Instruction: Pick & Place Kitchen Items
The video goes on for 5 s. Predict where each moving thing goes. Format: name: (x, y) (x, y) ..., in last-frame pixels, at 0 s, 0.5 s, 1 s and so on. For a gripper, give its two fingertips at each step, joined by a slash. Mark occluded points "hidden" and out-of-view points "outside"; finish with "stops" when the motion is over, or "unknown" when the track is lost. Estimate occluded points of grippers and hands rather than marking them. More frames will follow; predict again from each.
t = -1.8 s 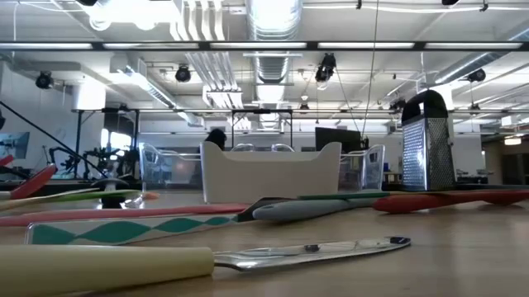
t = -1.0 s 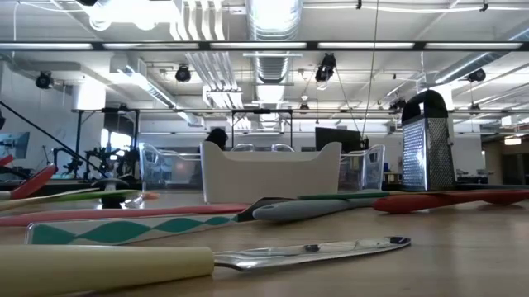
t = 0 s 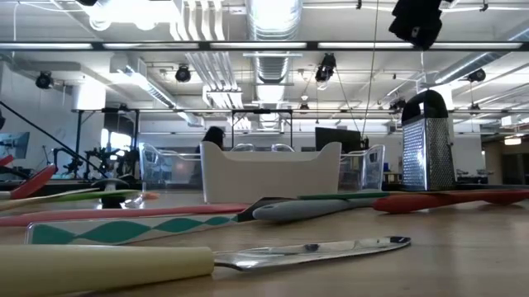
green spatula with wooden handle: (388, 195) (388, 195) (388, 195) (388, 195) (388, 195) (388, 195) (390, 193) (384, 166) (365, 140) (341, 119) hidden
robot's right gripper: (396, 15)/(393, 29) (406, 37)/(398, 63) (375, 129)/(378, 136) (378, 161)/(382, 164) (377, 186)/(382, 188) (384, 200)/(389, 201) (383, 202)/(385, 202) (376, 188)/(376, 189) (340, 106)/(340, 107) (322, 108)/(323, 108) (318, 139)/(319, 139)

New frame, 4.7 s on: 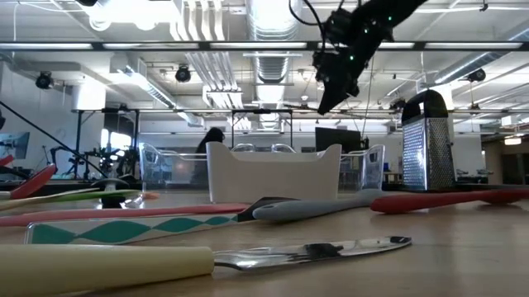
robot's right gripper: (319, 114)/(320, 114) (317, 154)/(317, 154) (317, 180)/(317, 180) (316, 184)/(317, 184) (316, 179)/(318, 179) (329, 121)/(329, 122) (370, 46)/(369, 49) (431, 49)/(428, 52) (460, 123)/(447, 126) (465, 171)/(446, 172) (490, 225)/(471, 220)

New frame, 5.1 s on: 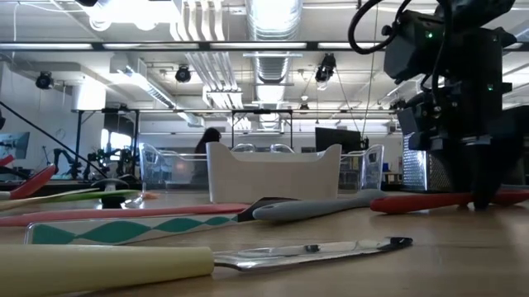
red slotted spoon: (453, 200) (422, 142) (392, 84) (361, 38) (331, 39) (310, 27) (298, 20) (294, 22) (295, 24) (295, 25) (284, 44)
gray silicone spatula: (320, 206) (314, 205) (308, 203) (303, 202) stops
robot's left gripper: outside outside outside outside (175, 5)/outside (211, 8)/outside (229, 7)/outside (236, 26)/(237, 2) (243, 34)/(242, 18) (240, 36)/(240, 28) (228, 60)/(228, 56)
robot's right gripper: (487, 224)/(473, 220) (475, 179)/(472, 179) (417, 96)/(415, 97) (371, 51)/(369, 53) (355, 66)/(353, 67) (322, 37)/(321, 37) (316, 36)/(315, 36) (313, 35)/(312, 34) (313, 35)/(312, 34) (314, 34)/(312, 32) outside

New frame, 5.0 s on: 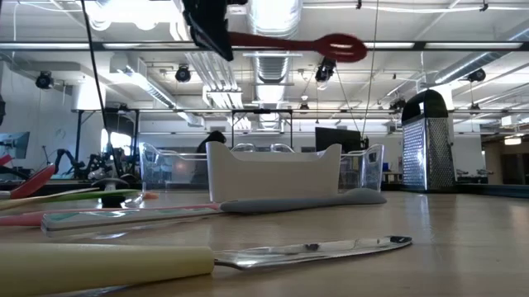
red slotted spoon: (284, 44) (230, 79) (186, 126) (191, 143) (199, 151) (197, 159) (193, 163) stops
robot's left gripper: (228, 60)/(228, 56) (184, 90)/(185, 89) (148, 123)/(150, 122) (152, 137)/(152, 136) (165, 148)/(165, 147) (154, 142)/(155, 141) (150, 102)/(156, 98) (167, 44)/(170, 29) (159, 24)/(156, 3) (114, 74)/(112, 66) (67, 100)/(64, 96)
robot's right gripper: outside outside (369, 8)/(366, 10) (368, 11)/(364, 13) (372, 25)/(367, 24) (373, 26)/(368, 25) (372, 25)/(369, 25) (369, 24)/(366, 24) (373, 24)/(368, 25) (373, 24)/(369, 26) (379, 25)/(373, 28)

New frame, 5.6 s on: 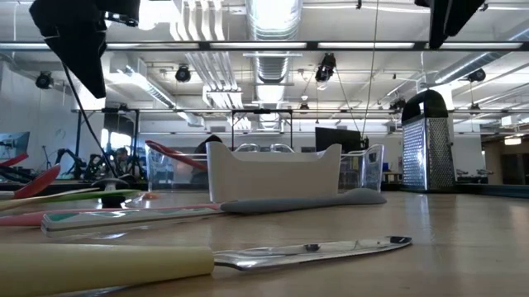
robot's left gripper: (104, 94)/(103, 94) (110, 94)/(110, 91) (135, 99)/(146, 97) (138, 129)/(154, 129) (140, 141)/(154, 137) (152, 126)/(163, 119) (163, 102)/(171, 82) (171, 109)/(179, 77) (189, 130)/(207, 94) (159, 178)/(177, 162) (158, 210)/(177, 204)
robot's right gripper: (451, 36)/(436, 48) (415, 38)/(399, 55) (356, 37)/(346, 49) (359, 50)/(349, 59) (342, 37)/(332, 49) (295, 45)/(277, 63) (301, 69)/(281, 84) (336, 85)/(332, 84) (379, 72)/(376, 75) (392, 63)/(392, 68) (389, 65)/(389, 69)

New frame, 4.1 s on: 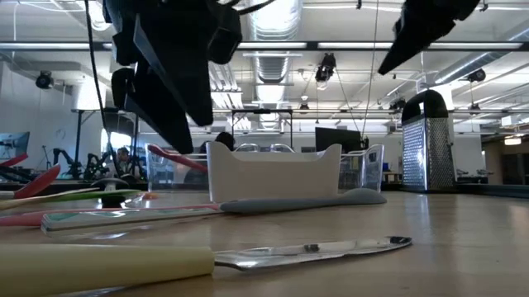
knife with teal patterned handle: (157, 217) (157, 217) (157, 217) (157, 217) (155, 217) (172, 193) (209, 137) (241, 102) (260, 91) (293, 109) (311, 132)
gray silicone spatula: (303, 202) (303, 202) (303, 202) (303, 202) (338, 205) stops
robot's left gripper: (184, 142)/(203, 112) (159, 181)/(178, 165) (155, 217)/(174, 213) (153, 225)/(167, 224) (162, 251)/(164, 252) (201, 174)/(203, 173) (233, 125)/(235, 124) (255, 99)/(256, 98) (267, 87)/(268, 87) (281, 109)/(281, 110) (301, 132)/(300, 133)
robot's right gripper: (383, 71)/(381, 74) (391, 63)/(391, 67) (389, 65)/(389, 68) (389, 65)/(388, 68) (389, 66)/(388, 67) (389, 66)/(388, 67) (389, 66)/(388, 67) (386, 63)/(385, 64) (385, 62)/(385, 64) (394, 60)/(393, 61) (396, 62)/(396, 63)

